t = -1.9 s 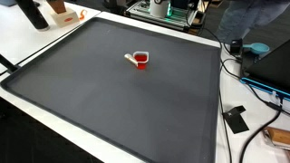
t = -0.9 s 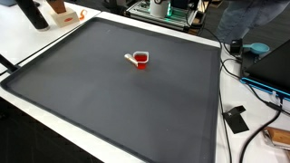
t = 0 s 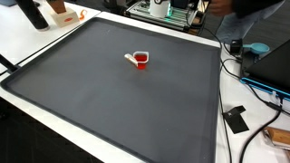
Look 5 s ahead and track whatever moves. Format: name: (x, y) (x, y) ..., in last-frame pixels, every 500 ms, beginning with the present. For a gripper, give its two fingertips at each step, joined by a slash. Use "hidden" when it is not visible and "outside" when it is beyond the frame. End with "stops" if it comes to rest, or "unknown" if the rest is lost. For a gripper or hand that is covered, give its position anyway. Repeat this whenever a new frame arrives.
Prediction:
cream plastic spoon: hidden hidden hidden hidden (136, 3) (145, 8) (144, 17) (140, 28) (133, 36) (130, 38) (130, 38)
gripper: outside outside outside outside outside outside (140, 2)/(143, 2) (135, 14)/(138, 13) (128, 23)/(130, 22) (125, 25)/(127, 25) (125, 25)/(128, 24)

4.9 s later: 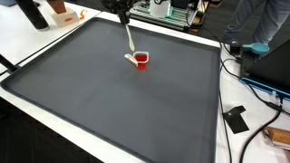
cream plastic spoon: (130, 38) (130, 35) (131, 29) (134, 27) (136, 29) (139, 36) (142, 42) (144, 48) (145, 52) (144, 56) (144, 56)
gripper: (125, 25)/(128, 24) (126, 21)/(129, 21) (129, 13)/(133, 13) (136, 10)/(139, 11) (142, 13)/(145, 15) (147, 22)/(150, 24) (152, 29)/(154, 32) (154, 37)/(156, 39) (154, 41)/(156, 43) (153, 44)/(155, 46) (150, 45)/(152, 46)

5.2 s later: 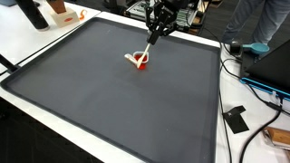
cream plastic spoon: (144, 56) (142, 46) (144, 31) (140, 13) (139, 8) (138, 11) (138, 24) (136, 36) (135, 45) (134, 48) (136, 51)
gripper: (149, 43)/(152, 44) (145, 31)/(149, 33) (145, 13)/(149, 14) outside outside outside (134, 7)/(137, 7) (131, 24)/(134, 24) (130, 32)/(133, 32) (129, 36)/(132, 36) (132, 39)/(134, 39)

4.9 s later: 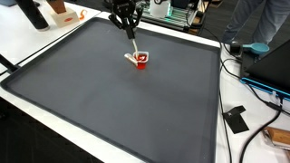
gripper: (131, 39)/(134, 38) (133, 40)/(135, 40) (131, 41)/(133, 40) (129, 42)/(131, 41) (129, 41)/(131, 40) (128, 42)/(129, 41) stops

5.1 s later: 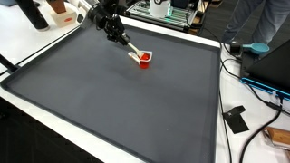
cream plastic spoon: (138, 51) (138, 51) (138, 51) (138, 52) (138, 51) (138, 50) (138, 46) (137, 37) (132, 23) (123, 10) (117, 6)
chunk of red jelly: (145, 57) (146, 57) (146, 57) (145, 57) (146, 57) (146, 56) (146, 52) (146, 42) (142, 29) (133, 18) (127, 13)
gripper: (128, 44)/(129, 43) (129, 44)/(130, 43) (129, 44)/(129, 43) (129, 45)/(129, 44) (129, 44)/(129, 43) (129, 44)/(129, 42) (129, 41)/(129, 39) (126, 31)/(126, 29) (120, 16)/(120, 13) (110, 3)/outside outside

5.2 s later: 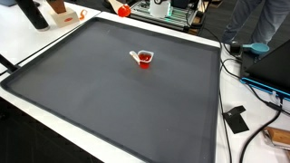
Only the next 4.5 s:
cream plastic spoon: (116, 4) (105, 13) (103, 20) (103, 21) (106, 19) (118, 18) (130, 22) (133, 25) (129, 25) (130, 29)
chunk of red jelly: (124, 11) (116, 25) (119, 45) (125, 65) (130, 80) stops
gripper: outside outside (88, 10)/(89, 9) (89, 12)/(90, 11) (93, 0)/outside outside (126, 4)/(131, 4) (129, 5)/(134, 5) (126, 4)/(130, 5) (135, 9)/(139, 12)

